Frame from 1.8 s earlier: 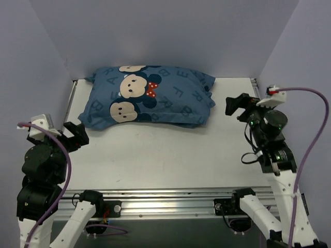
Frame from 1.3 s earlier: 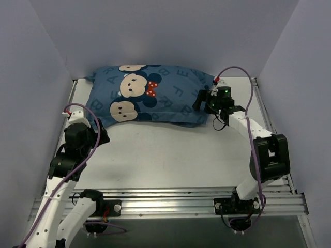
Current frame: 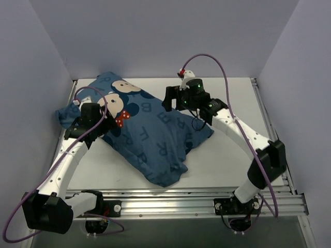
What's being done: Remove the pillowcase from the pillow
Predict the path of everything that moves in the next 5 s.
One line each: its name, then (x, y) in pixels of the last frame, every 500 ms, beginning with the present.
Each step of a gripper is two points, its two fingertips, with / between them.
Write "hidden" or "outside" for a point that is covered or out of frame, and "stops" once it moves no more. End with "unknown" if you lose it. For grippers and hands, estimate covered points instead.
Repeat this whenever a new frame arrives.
blue cartoon pillowcase: (137, 128) (144, 139) (148, 142) (148, 142) (158, 137) (194, 122) (176, 137) (173, 140) (173, 140) (153, 132) (135, 130)
robot's left gripper: (98, 132)/(114, 123) (110, 131)/(125, 123) (106, 124)/(123, 117) (121, 136)/(135, 129) (138, 132)/(146, 128) (164, 130)/(173, 125) (126, 139)/(139, 130) (114, 137)/(129, 130) (134, 123)/(147, 116) (131, 140)/(131, 140) (126, 146)/(138, 143)
robot's right gripper: (162, 105)/(176, 102) (157, 140)/(167, 135) (171, 124)/(185, 121) (168, 128)/(179, 131) (173, 116)/(174, 116) (172, 103)/(172, 103) (141, 127)/(144, 125) (131, 129)/(145, 121) (179, 129)/(196, 127) (167, 130)/(179, 128) (163, 93)/(177, 91)

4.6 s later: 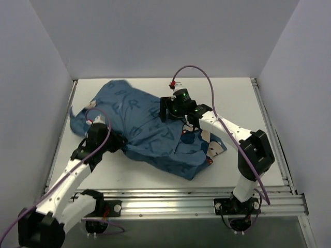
blue cartoon pillowcase: (146, 129) (133, 131) (133, 133) (140, 132) (140, 132) (138, 135) (136, 140) (132, 141) stops
robot's left gripper: (127, 141)/(127, 141) (129, 137)/(142, 136) (145, 116)/(159, 115) (148, 112)/(161, 110) (152, 111)/(166, 110) (149, 119)/(161, 116) (142, 129)/(154, 126) (175, 116)/(190, 123) (178, 123)/(191, 131) (178, 129)/(187, 134) (178, 133)/(178, 134)
robot's right gripper: (160, 114)/(171, 113) (174, 97)/(189, 96) (201, 141)/(202, 141) (203, 136)/(211, 138) (187, 97)/(196, 100) (203, 113)/(203, 113) (198, 138)/(198, 138) (194, 143)/(196, 144) (199, 136)/(204, 138) (191, 126)/(198, 128) (202, 128)/(202, 128)

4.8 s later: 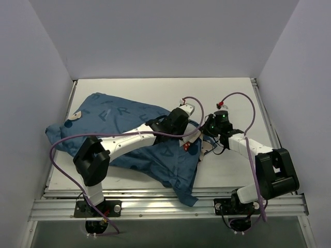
blue cartoon pillowcase: (133, 141) (126, 143) (122, 139) (127, 134) (127, 134) (126, 134) (127, 134) (130, 135) (132, 128) (143, 119) (152, 114)
white pillow: (135, 137) (128, 139) (125, 136) (129, 131) (129, 131) (131, 130) (132, 130) (134, 132) (138, 125) (149, 117) (157, 113)
robot's left gripper: (181, 133)/(181, 133) (167, 132)/(168, 132) (171, 116)/(171, 116) (174, 110)/(174, 110) (175, 109)/(176, 109) (163, 95)/(163, 95) (168, 94)/(168, 94) (142, 96)/(158, 92) (127, 137)/(142, 131) (137, 114)/(151, 110) (154, 143)/(168, 144)
robot's right gripper: (201, 128)/(201, 128) (198, 128)/(198, 128) (192, 129)/(196, 130) (183, 121)/(192, 122) (184, 130)/(184, 130) (196, 143)/(196, 143) (193, 145)/(194, 145) (193, 126)/(207, 127) (187, 138)/(187, 138) (184, 147)/(185, 147) (185, 146)/(198, 148)

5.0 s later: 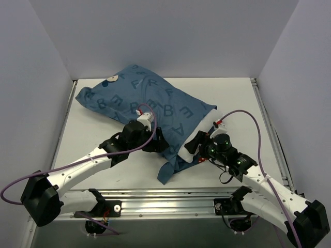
blue cartoon pillowcase: (152, 114) (152, 114) (152, 114) (152, 114) (151, 113) (154, 106) (150, 104) (154, 107) stops
white pillow: (157, 113) (157, 113) (157, 113) (157, 113) (157, 113) (168, 116) (160, 121) stops
robot's left gripper: (156, 143)/(169, 144) (166, 144)/(178, 147) (165, 146)/(178, 149) (164, 150)/(176, 155) (170, 148)/(170, 148) (147, 128)/(147, 127) (129, 127)/(133, 125) (144, 122)/(162, 123) (181, 108)/(195, 118) (193, 109)/(204, 121) (195, 109)/(204, 120)
robot's right gripper: (186, 145)/(198, 148) (183, 143)/(188, 143) (183, 142)/(184, 142) (183, 140)/(184, 140) (184, 141)/(185, 141) (191, 143)/(192, 142) (189, 145)/(192, 143) (195, 135)/(209, 135) (200, 138)/(212, 146) (199, 137)/(199, 137) (199, 136)/(199, 136)

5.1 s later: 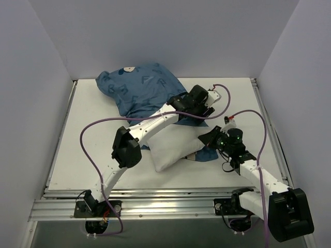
blue cartoon pillowcase: (153, 107) (153, 107) (138, 115) (136, 118) (136, 117) (136, 116) (135, 116) (135, 114) (135, 113) (137, 114) (142, 121)
white pillow: (162, 122) (161, 122) (174, 132) (178, 136) (181, 135) (182, 136) (183, 135) (182, 133) (182, 131) (183, 134) (184, 142)
robot's left gripper: (195, 111)/(203, 120) (194, 113)/(194, 113) (148, 82)/(148, 82) (143, 86)/(154, 87) (139, 103)/(157, 104) (140, 142)/(155, 144) (148, 140)/(159, 141) (149, 141)/(160, 142) (153, 144)/(160, 145) (142, 132)/(142, 132) (121, 130)/(123, 129)
robot's right gripper: (199, 137)/(199, 137) (203, 135)/(203, 135) (214, 135)/(214, 135) (219, 136)/(219, 136) (214, 127)/(230, 130) (199, 125)/(216, 123) (170, 149)/(186, 140) (177, 145)/(179, 144) (177, 141)/(178, 141) (191, 136)/(191, 136) (199, 140)/(200, 140)

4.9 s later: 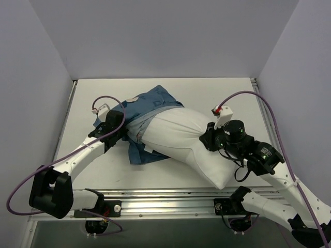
blue cartoon pillowcase: (142, 122) (147, 115) (145, 115) (142, 119) (141, 125) (139, 124) (135, 126) (134, 128) (135, 128) (137, 128) (140, 128)
white pillow: (185, 140) (178, 156) (178, 158) (178, 157) (183, 155) (189, 149) (193, 146) (195, 146) stops
robot's left gripper: (122, 129)/(123, 129) (112, 115)/(126, 108) (162, 95)/(176, 101) (175, 111)/(183, 118) (167, 106)/(167, 106) (139, 90)/(139, 90) (124, 95)/(136, 93) (126, 114)/(143, 113) (132, 138)/(147, 138) (136, 136)/(151, 136) (141, 133)/(147, 133)
robot's right gripper: (202, 137)/(202, 137) (183, 152)/(192, 145) (188, 136)/(203, 135) (183, 138)/(190, 137) (190, 136)/(190, 136) (201, 130)/(201, 130) (203, 127)/(206, 127) (181, 122)/(198, 117) (162, 145)/(177, 134) (170, 136)/(170, 136) (173, 135)/(173, 135)

